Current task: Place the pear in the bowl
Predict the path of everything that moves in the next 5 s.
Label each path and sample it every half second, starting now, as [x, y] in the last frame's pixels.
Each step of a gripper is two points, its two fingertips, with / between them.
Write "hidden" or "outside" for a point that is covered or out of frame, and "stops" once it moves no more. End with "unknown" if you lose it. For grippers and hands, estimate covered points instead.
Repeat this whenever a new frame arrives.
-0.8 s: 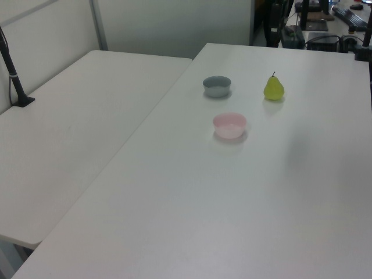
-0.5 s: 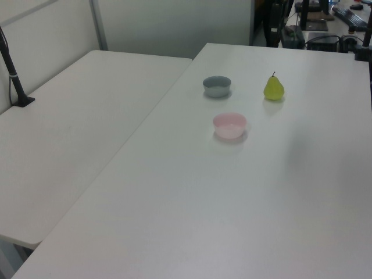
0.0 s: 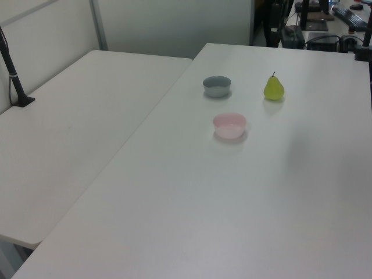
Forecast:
green pear: [274, 89] [274, 89] [274, 89] [274, 89] [274, 89] [274, 89] [274, 89] [273, 88] [272, 77] [268, 60] [255, 58]
robot gripper: [274, 31]/[279, 28] [275, 30]/[279, 27] [281, 24]/[284, 21] [290, 27]/[289, 21] [289, 47]/[288, 35] [282, 70]/[283, 54] [274, 86]/[276, 72] [271, 91]/[274, 78] [269, 82]/[273, 71] [265, 64]/[270, 54] [250, 61]/[258, 51]

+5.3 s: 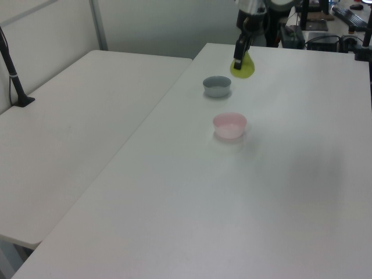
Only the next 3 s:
green pear: [242, 66] [235, 95] [229, 114] [231, 120] stops
robot gripper: [237, 69]/[245, 59] [229, 99]/[237, 88] [224, 117]/[232, 107] [224, 124]/[232, 113] [227, 113]/[235, 99] [244, 77]/[251, 65] [269, 40]/[276, 34]

